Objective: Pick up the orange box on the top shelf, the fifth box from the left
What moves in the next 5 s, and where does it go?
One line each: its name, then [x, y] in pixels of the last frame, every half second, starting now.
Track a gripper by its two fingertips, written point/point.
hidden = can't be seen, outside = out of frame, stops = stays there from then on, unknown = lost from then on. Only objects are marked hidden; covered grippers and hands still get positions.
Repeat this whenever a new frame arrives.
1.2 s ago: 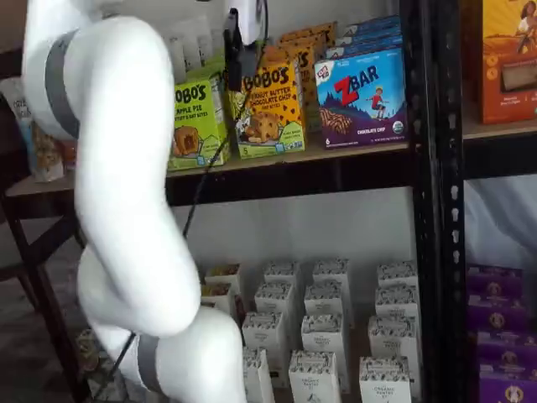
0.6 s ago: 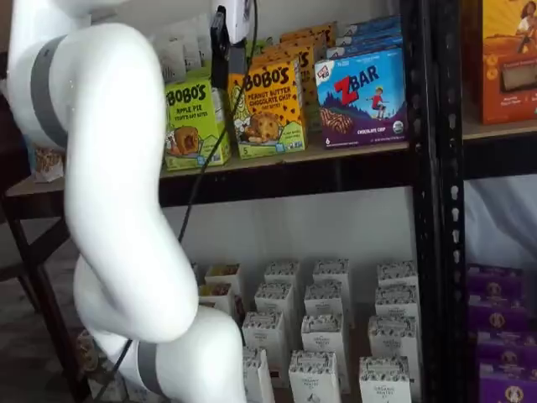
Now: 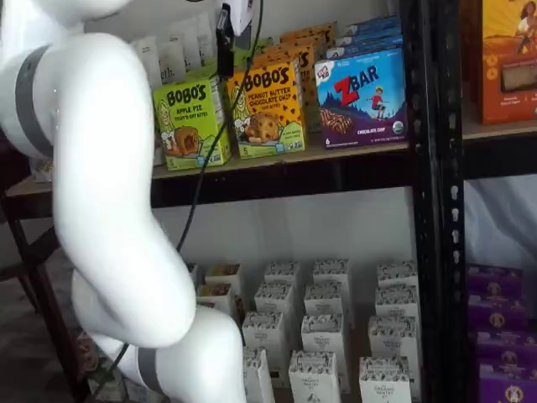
gripper: [228, 72]/[244, 47] [246, 62]/[259, 37] [249, 63]/[261, 39] [247, 69]/[260, 49] [248, 73]/[261, 53] [254, 79]/[266, 60] [259, 89]/[270, 70] [261, 94]/[272, 76] [265, 95]/[275, 78] stops

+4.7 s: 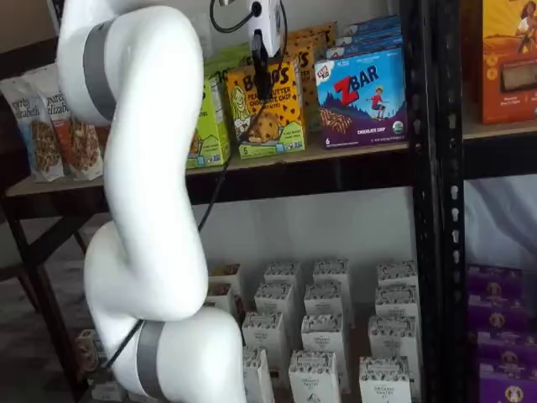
orange Bobo's peanut butter box: [267, 108] [267, 108] [267, 108] [266, 109] [266, 109] [266, 109] [265, 108] [262, 104] [260, 103] [261, 113] [263, 122]
gripper: [267, 96]/[278, 79] [268, 95]/[277, 79] [269, 93]/[276, 80] [269, 93]/[276, 80] [270, 91]/[275, 82] [271, 90]/[274, 86] [271, 91]/[273, 87] [267, 87]/[269, 82] [263, 82]/[266, 77] [266, 91]/[269, 86] [270, 110]/[274, 105]

